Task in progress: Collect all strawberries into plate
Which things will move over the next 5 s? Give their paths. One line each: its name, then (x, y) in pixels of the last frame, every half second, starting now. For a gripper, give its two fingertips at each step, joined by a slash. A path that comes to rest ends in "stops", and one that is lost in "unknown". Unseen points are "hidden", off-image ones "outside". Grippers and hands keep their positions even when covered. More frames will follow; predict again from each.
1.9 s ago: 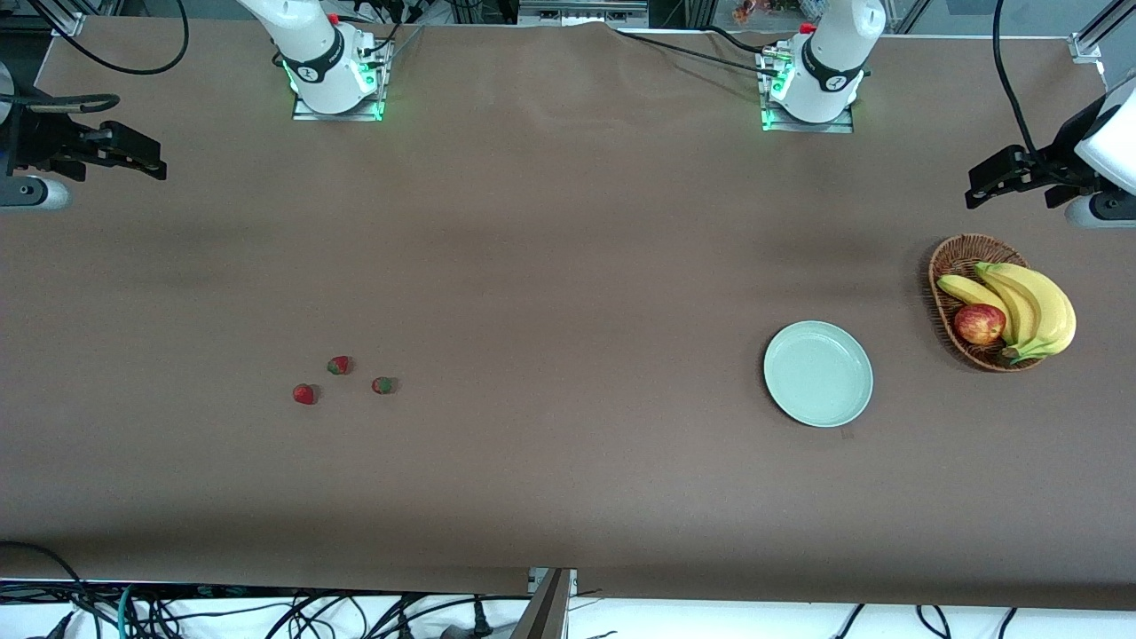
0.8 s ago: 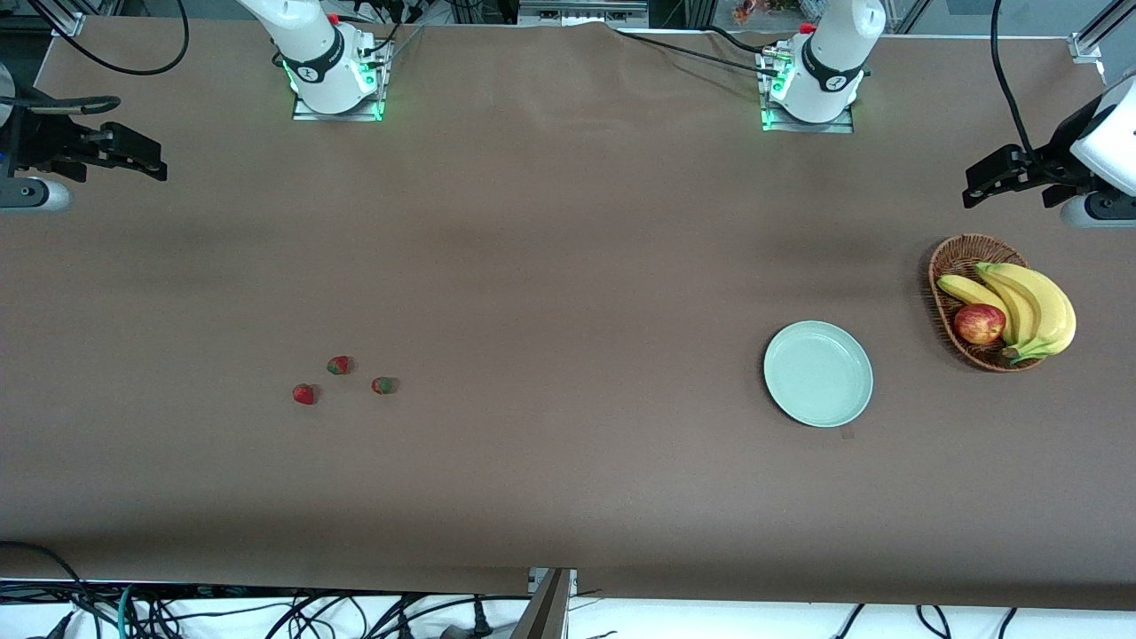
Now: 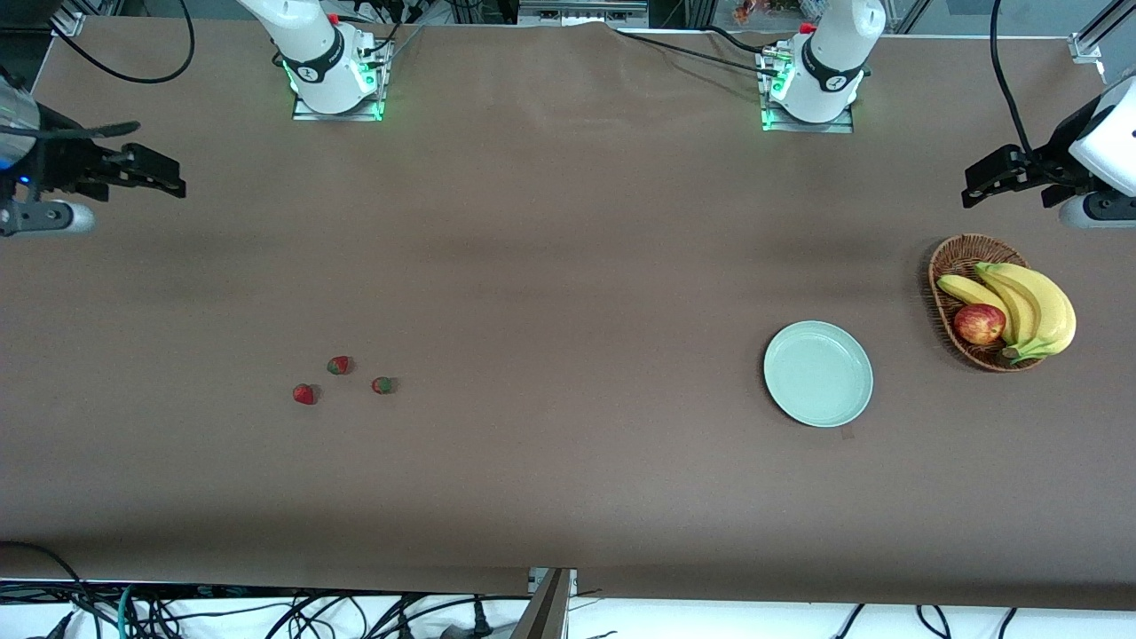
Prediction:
strawberry with green leafy top: (383, 385) (383, 385) (383, 385) (383, 385) (383, 385) (383, 385) hidden hidden hidden hidden (662, 316)
robot's left gripper: (966, 200)/(1040, 199) (963, 199)/(1036, 199) (963, 199)/(1037, 198) (966, 199)/(1039, 198) (969, 199)/(1042, 198) (970, 198)/(1043, 196) (972, 197)/(1045, 195) (973, 196)/(1046, 195) (968, 194)/(1042, 192) (963, 181)/(1036, 186) (934, 188)/(1001, 194)
robot's right gripper: (113, 197)/(184, 194) (207, 288)/(267, 281) (319, 363)/(369, 352) (343, 388)/(389, 378) (353, 390)/(397, 380) (368, 387)/(387, 383) (379, 388)/(396, 384) (516, 359)/(533, 362) (621, 326)/(638, 329) (654, 311)/(673, 312) (595, 351)/(641, 361)

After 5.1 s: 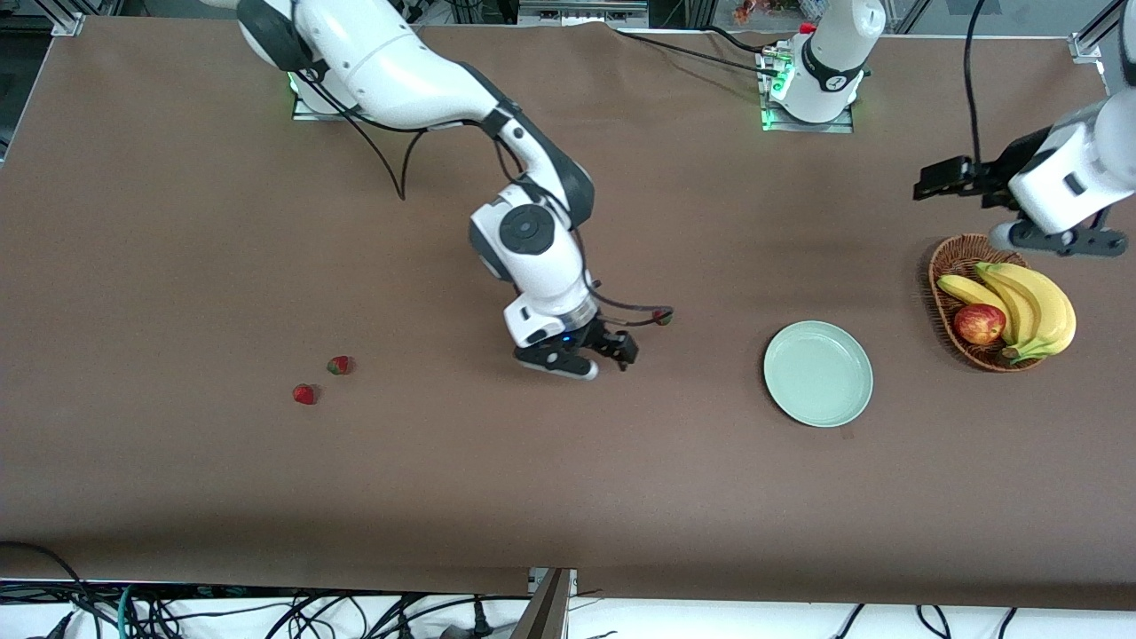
strawberry with green leafy top: (662, 316) (662, 316) (662, 316) hidden hidden hidden hidden hidden hidden (815, 369) (815, 369)
dark red strawberry: (339, 366) (339, 366) hidden (339, 366) (339, 366) (339, 366) (343, 368) (351, 373) hidden (383, 378) (380, 378)
robot's left gripper: (915, 194)/(977, 201) (807, 297)/(861, 298) (667, 313)/(715, 316) (644, 318)/(687, 321) (647, 314)/(677, 315) (655, 319)/(670, 318) (722, 342)/(739, 338) (807, 361)/(823, 357) (808, 366)/(825, 362) (818, 382)/(865, 372) (831, 375)/(882, 364)
robot's right gripper: (572, 356)/(619, 367) (434, 357)/(486, 360) (351, 361)/(403, 360) (316, 358)/(365, 354) (308, 355)/(356, 353) (317, 356)/(350, 355) (329, 357)/(340, 356) (351, 364)/(360, 363) (440, 355)/(448, 355) (376, 374)/(407, 371) (356, 375)/(401, 369)

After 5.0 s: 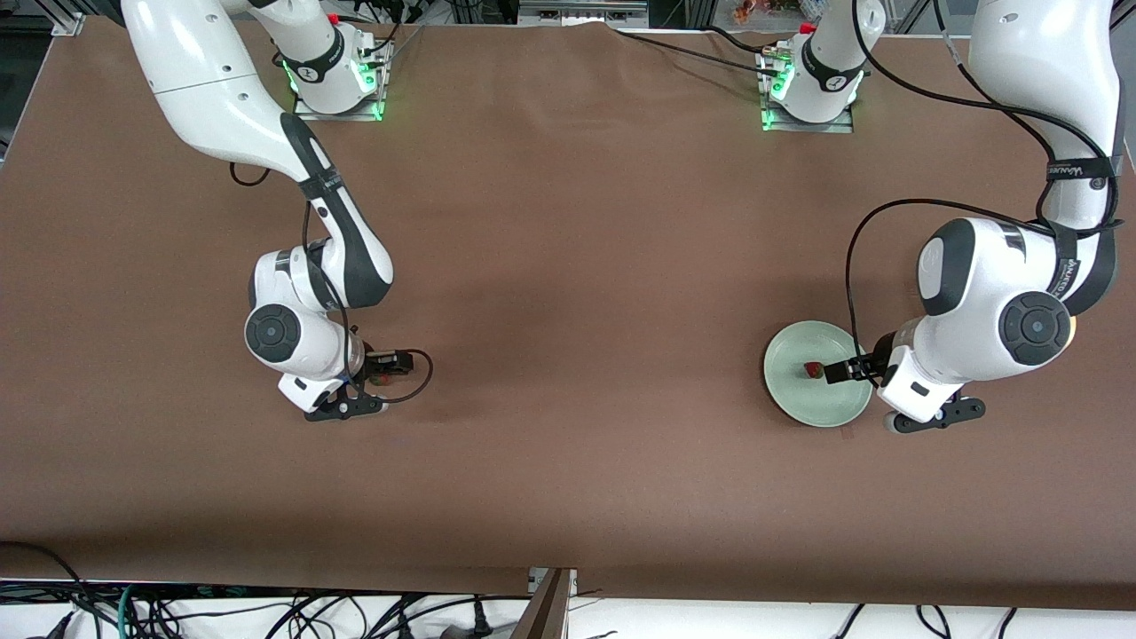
dark red strawberry: (380, 378) (384, 379) (389, 380) hidden hidden hidden hidden (668, 396) stops
robot's left gripper: (831, 375)/(882, 364) (833, 368)/(886, 357) (847, 344)/(901, 333) (851, 316)/(907, 306) (852, 309)/(909, 299) (822, 311)/(878, 305) (801, 313)/(856, 308) (731, 363)/(779, 357) (664, 401)/(706, 392) (657, 398)/(694, 393) (659, 395)/(681, 392)
robot's right gripper: (355, 375)/(401, 369) (370, 374)/(394, 370) (382, 375)/(397, 372) (498, 353)/(513, 354) (590, 340)/(604, 342) (639, 323)/(654, 326) (607, 340)/(646, 349) (467, 372)/(519, 372) (330, 385)/(380, 375) (291, 391)/(338, 377) (280, 398)/(326, 383)

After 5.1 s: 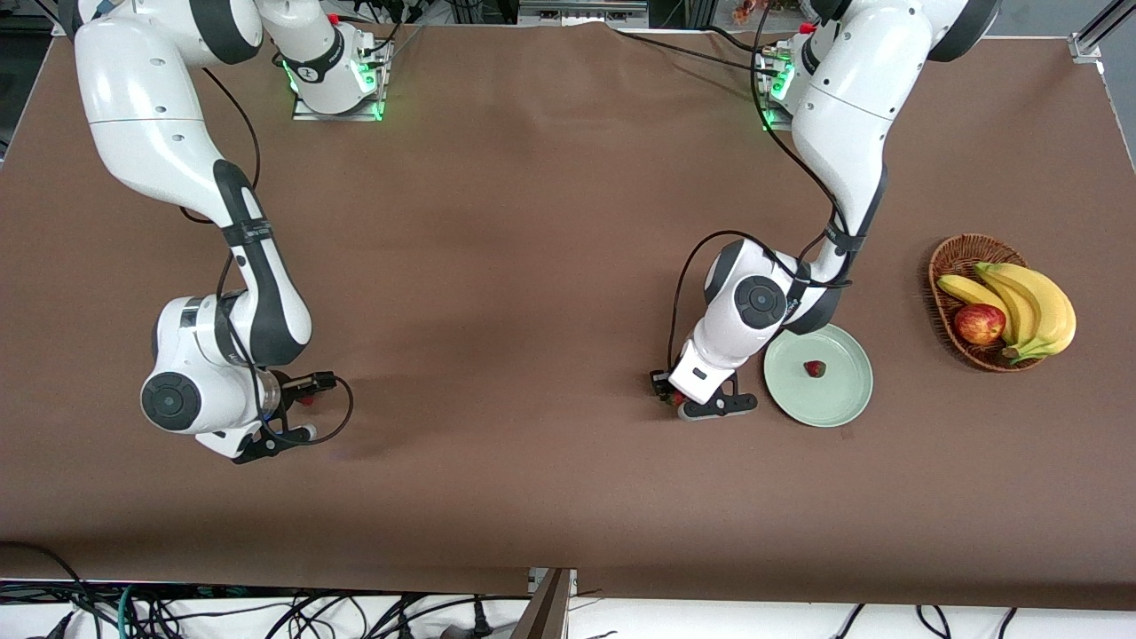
dark red strawberry: (675, 398) (700, 394) (813, 382) (806, 381) (801, 381) stops
bright red strawberry: (305, 398) (307, 399) (311, 399) (387, 386) (469, 372) (585, 350) (644, 329) (652, 330) hidden hidden hidden
robot's left gripper: (662, 395)/(679, 393) (692, 392)/(710, 389) (810, 376)/(830, 375) (802, 370)/(821, 371) (791, 368)/(827, 370) (813, 345)/(861, 350) (759, 334)/(806, 339) (729, 326)/(776, 332) (643, 341)/(683, 341) (636, 339)/(670, 339) (642, 328)/(664, 329)
robot's right gripper: (279, 398)/(325, 384) (292, 394)/(318, 386) (298, 391)/(314, 386) (338, 387)/(354, 382) (463, 362)/(479, 364) (586, 343)/(600, 349) (641, 320)/(655, 324) (601, 337)/(641, 349) (456, 355)/(507, 357) (270, 355)/(328, 347) (146, 264)/(217, 254)

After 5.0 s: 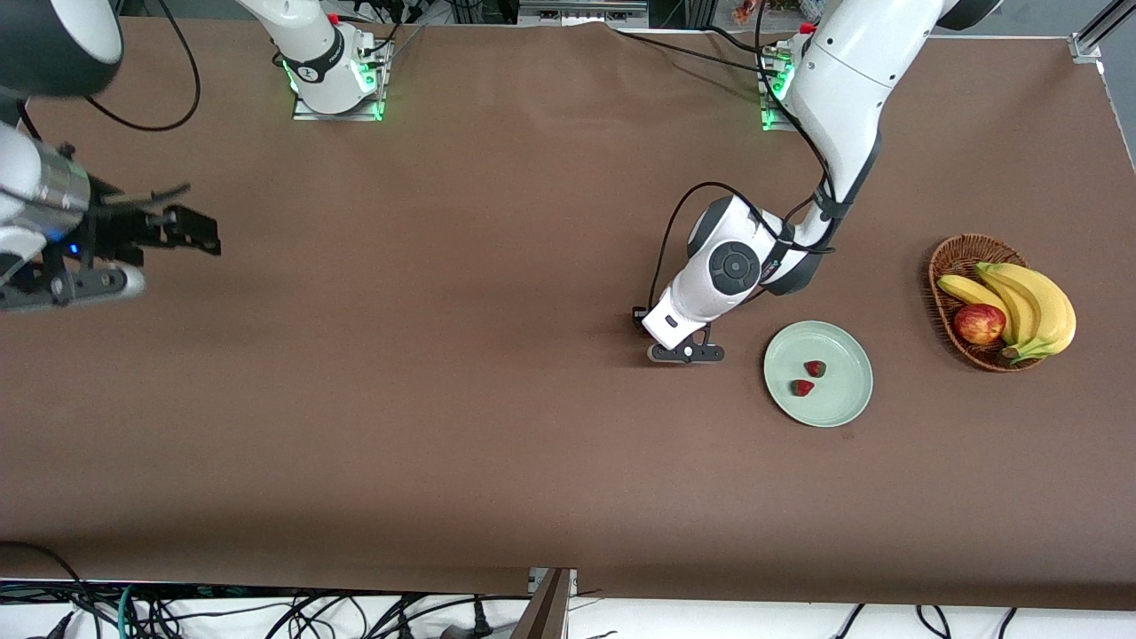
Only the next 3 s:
robot's left gripper: (644, 328)/(664, 329) (669, 341)/(685, 340) (801, 361)/(819, 361) (812, 380)/(835, 381) (878, 348)/(935, 349) (932, 253)/(999, 253) (937, 200)/(1009, 201)
robot's right gripper: (144, 257)/(215, 248) (109, 192)/(187, 182) (108, 194)/(185, 185) (110, 190)/(187, 184) stops

